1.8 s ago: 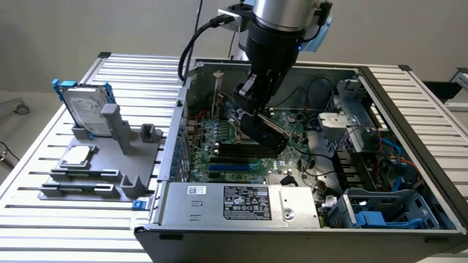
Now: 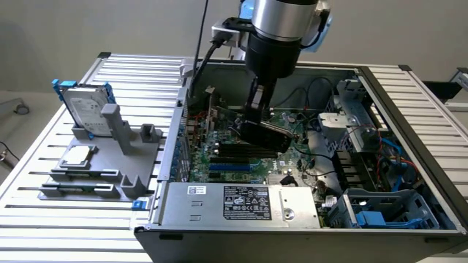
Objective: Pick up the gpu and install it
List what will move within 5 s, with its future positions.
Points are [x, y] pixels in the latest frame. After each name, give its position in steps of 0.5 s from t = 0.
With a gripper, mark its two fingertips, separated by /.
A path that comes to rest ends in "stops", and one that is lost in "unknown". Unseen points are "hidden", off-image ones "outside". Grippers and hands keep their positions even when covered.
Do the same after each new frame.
black graphics card: [254, 130] [254, 130] [253, 130] [253, 130] [252, 130] [249, 131] [244, 133] [239, 135] [237, 138] [237, 140] [236, 142]
gripper: [253, 123]/[251, 128] [253, 122]/[251, 128] [253, 121]/[252, 127] [253, 122]/[253, 128] [252, 123]/[252, 129] [247, 124]/[248, 130] [243, 125]/[243, 131] [237, 127]/[237, 134] [236, 130]/[237, 137] stops

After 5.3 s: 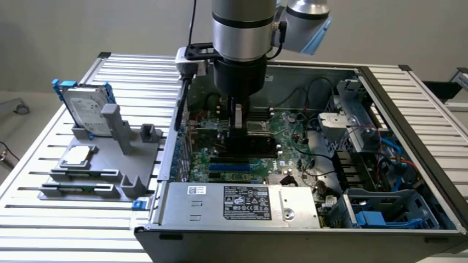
black graphics card: [235, 143] [235, 145] [234, 146] [233, 148] [232, 150] [232, 151] [232, 152] stops
gripper: [235, 133]/[235, 140] [235, 134]/[235, 141] [234, 137]/[234, 143] [234, 139]/[234, 146] [233, 141]/[233, 148] [233, 144]/[233, 150] [233, 145]/[233, 152] stops

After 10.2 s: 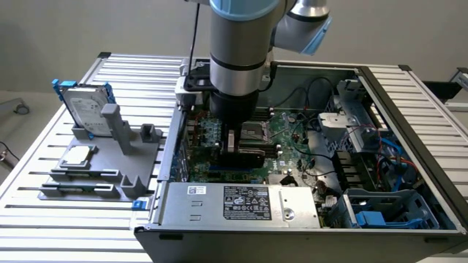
gripper: [227, 151]/[227, 157] [227, 151]/[227, 158] [227, 151]/[227, 158] [227, 152]/[227, 158] [227, 151]/[227, 158] [226, 150]/[227, 158] [226, 145]/[226, 154] [227, 140]/[227, 149] [227, 141]/[227, 143] stops

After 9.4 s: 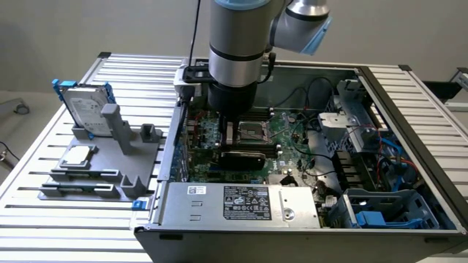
gripper: [225, 148]/[225, 148] [225, 144]/[225, 144] [222, 142]/[222, 142] [215, 142]/[215, 142] [209, 142]/[209, 142] [205, 142]/[205, 143] [203, 143]/[203, 143] [202, 142]/[202, 143] [201, 143]/[201, 143] [200, 142]/[200, 143] [196, 141]/[196, 142]

